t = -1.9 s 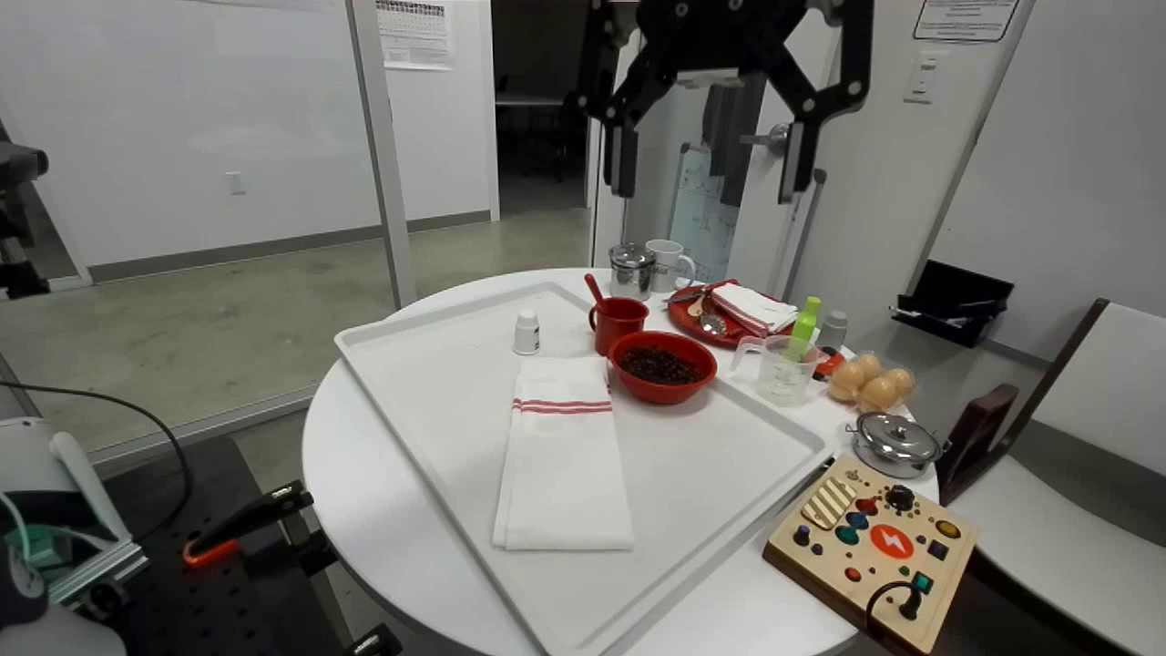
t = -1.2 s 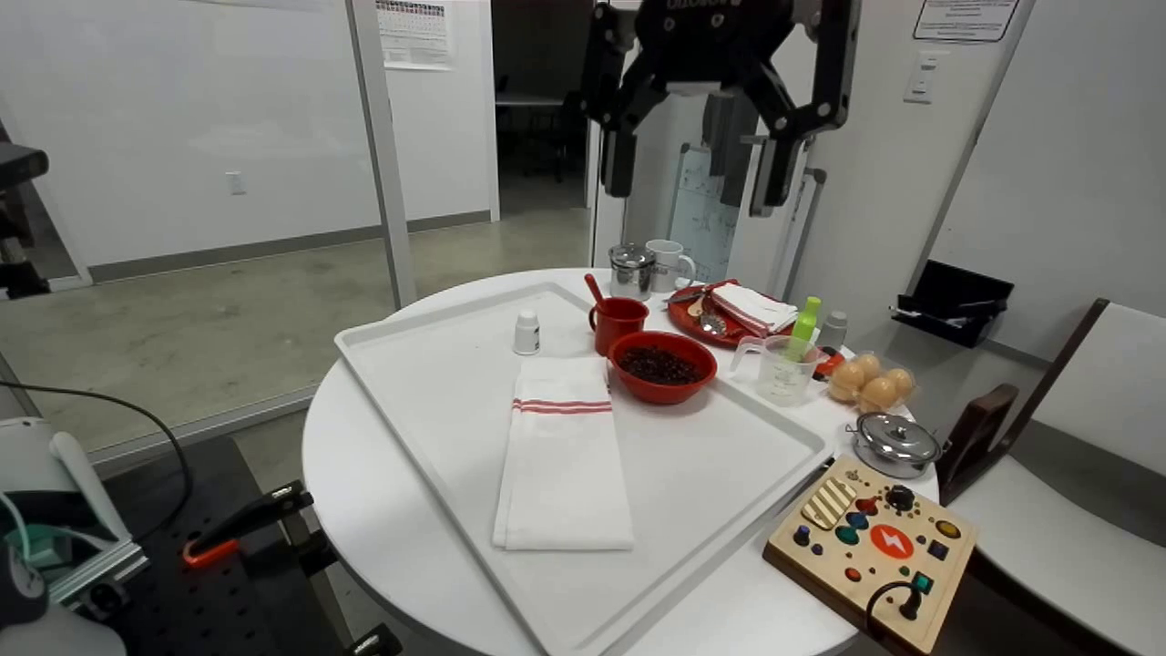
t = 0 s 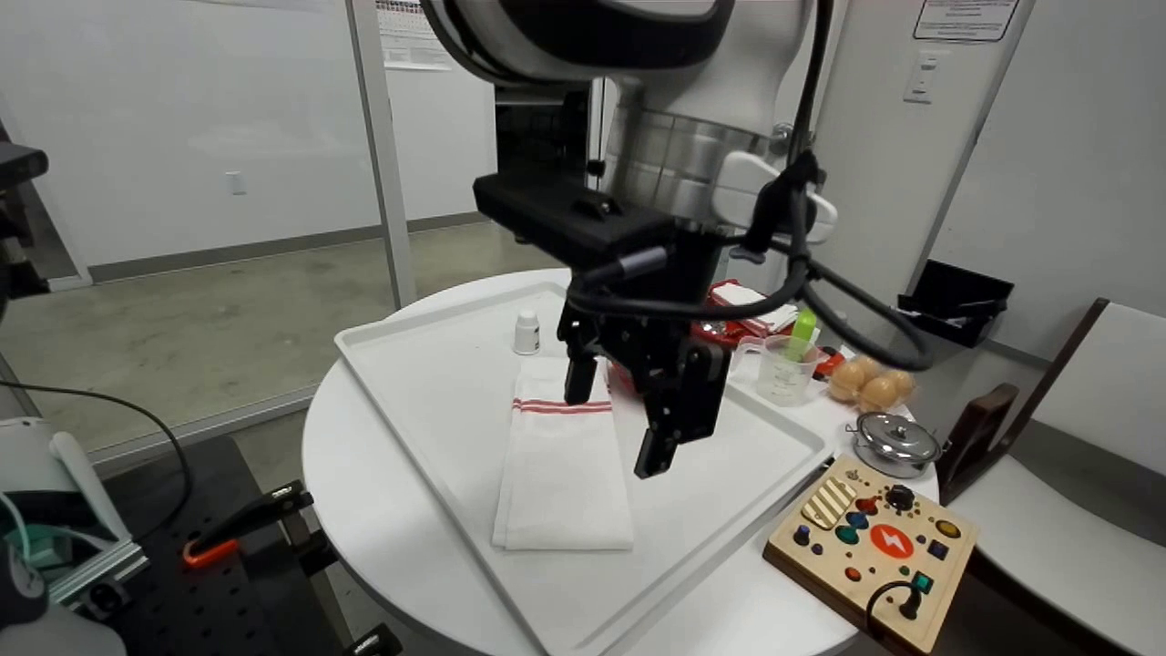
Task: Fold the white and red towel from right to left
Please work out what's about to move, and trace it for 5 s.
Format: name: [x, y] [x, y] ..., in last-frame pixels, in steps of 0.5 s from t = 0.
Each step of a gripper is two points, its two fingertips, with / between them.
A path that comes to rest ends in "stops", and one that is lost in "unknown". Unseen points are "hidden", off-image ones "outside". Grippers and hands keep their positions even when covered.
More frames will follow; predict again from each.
white towel with red stripes: [563, 459] [563, 459] [563, 459] [563, 459] [563, 459] [563, 459] [563, 459] [563, 459] [564, 455] [573, 428] [573, 407]
gripper: [644, 473]/[577, 406] [619, 526]/[558, 462] [655, 521]/[594, 464] [676, 512]/[625, 453] [608, 520]/[583, 455] [578, 554]/[559, 487] [562, 550]/[552, 499] [556, 528]/[554, 518] [556, 523]/[555, 519] [584, 466]/[583, 463] [578, 411]/[576, 409]

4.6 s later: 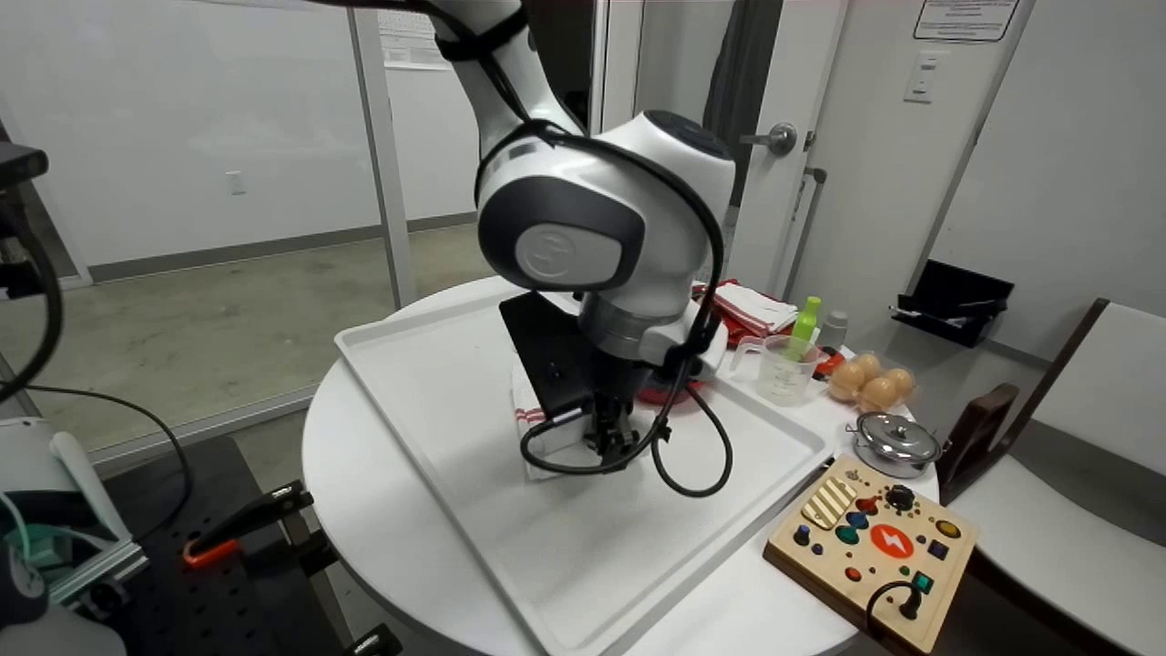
white towel with red stripes: [576, 421] [572, 404] [574, 376] [555, 380] [561, 385] [568, 384] [565, 386] stops
gripper: [586, 452]/[584, 449] [576, 400]/[574, 398] [576, 342]/[575, 341] [528, 347]/[527, 346] [554, 368]/[553, 366] [579, 365]/[576, 362] [550, 368]/[547, 365] [556, 375]/[541, 358] [560, 364]/[529, 331] [573, 361]/[538, 328] [610, 371]/[569, 332]

